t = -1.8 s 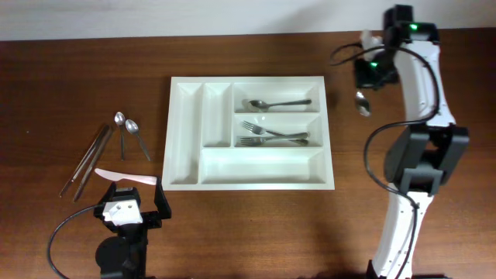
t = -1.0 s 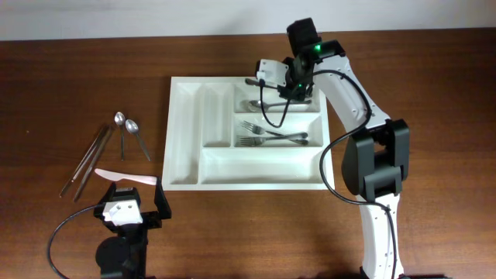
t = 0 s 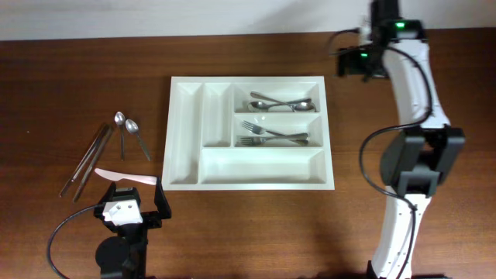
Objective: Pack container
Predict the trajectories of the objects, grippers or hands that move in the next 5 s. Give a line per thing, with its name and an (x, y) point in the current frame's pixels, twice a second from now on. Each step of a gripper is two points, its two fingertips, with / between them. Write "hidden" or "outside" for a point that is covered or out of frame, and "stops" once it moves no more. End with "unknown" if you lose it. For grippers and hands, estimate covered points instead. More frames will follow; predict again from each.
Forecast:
metal tongs: (88, 161) (88, 161) (88, 161) hidden (88, 161) (88, 161) (88, 161) (88, 161) (88, 161) (88, 160) (94, 144)
robot's left gripper: (115, 184)/(157, 179) (115, 184)/(157, 179) (86, 189)/(129, 172) (71, 160)/(120, 146) (92, 159)/(129, 147) (67, 127)/(100, 127) (78, 129)/(106, 134) (87, 141)/(111, 145) (91, 152)/(115, 156) (97, 155)/(99, 155) (83, 136)/(86, 136)
robot's right gripper: (340, 72)/(375, 75) (369, 77)/(403, 88) stops

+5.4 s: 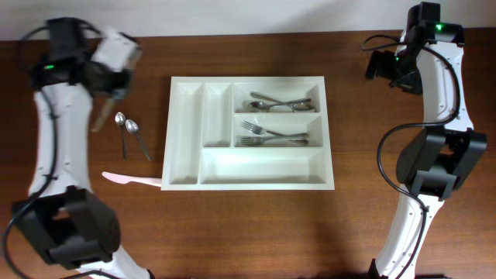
metal tongs: (115, 91) (225, 130) (252, 169) (253, 173) stops
small metal teaspoon: (137, 137) hidden (137, 137) (137, 137) (137, 137) (136, 126) (141, 122) stops
robot's left gripper: (126, 76)/(129, 78) (247, 133)/(248, 137) (265, 163)/(264, 175) (267, 119)/(269, 136) (120, 78)/(157, 82) (132, 123)/(158, 116) (128, 125)/(155, 118) (128, 137)/(153, 135) (132, 130)/(151, 124) (135, 142)/(151, 130) (137, 130)/(147, 120)

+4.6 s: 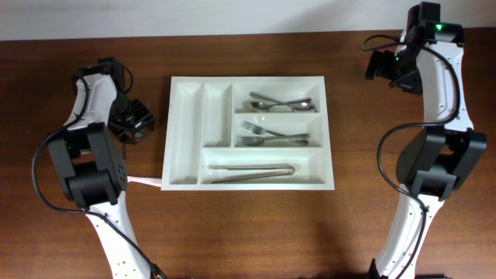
small metal teaspoon: (143, 122) (142, 123) (142, 123) (141, 123) (139, 119) (154, 106) (175, 100) (184, 104) (185, 110) (187, 115) (187, 115)
robot's left gripper: (135, 142)/(151, 130) (137, 130)/(146, 120) (141, 141)/(151, 132) (141, 142)/(144, 140) (140, 137)/(140, 137) (138, 112)/(138, 112) (179, 117)/(179, 117) (173, 116)/(174, 116) (172, 126)/(188, 123) (145, 114)/(162, 110) (108, 99)/(124, 96)

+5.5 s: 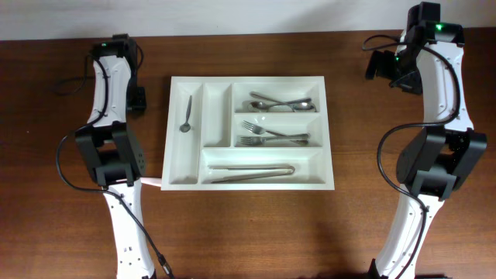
small metal teaspoon: hidden hidden hidden hidden hidden hidden hidden (149, 96) (164, 95) (182, 95) (186, 102)
robot's left gripper: (118, 118)/(134, 117) (112, 120)/(129, 120) (111, 119)/(127, 119) (115, 119)/(123, 119) (116, 118)/(122, 118) (119, 120)/(120, 120) (121, 116)/(121, 116) (143, 86)/(143, 86) (181, 84)/(181, 84) (181, 84)/(185, 82) (171, 88)/(192, 76)

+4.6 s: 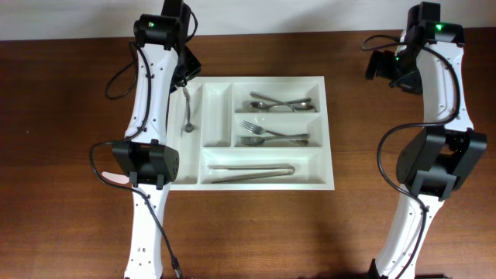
small metal teaspoon: (186, 95) (186, 104) (187, 113) stops
robot's left gripper: (175, 88)/(191, 77) (163, 88)/(187, 76) (115, 56)/(156, 41) (84, 75)/(132, 57) (77, 118)/(127, 97) (79, 142)/(128, 122) (92, 158)/(129, 131) (96, 166)/(114, 133) (120, 148)/(133, 116) (132, 175)/(143, 149) (137, 194)/(143, 165)

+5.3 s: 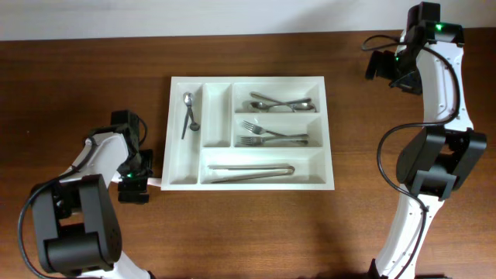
pink plastic knife: (133, 179) (132, 185) (132, 191) (131, 190) (133, 185) (133, 185) (132, 183) (123, 159) (121, 127) (153, 106) (198, 103)
robot's left gripper: (141, 203)/(144, 172) (142, 201)/(144, 182) (136, 199)/(137, 190) (135, 196)/(136, 186) (136, 192)/(137, 184) (136, 190)/(136, 187) (135, 189)/(136, 185) (127, 160)/(129, 156) (122, 139)/(125, 137) (179, 98)/(182, 97) (204, 109)/(208, 108)

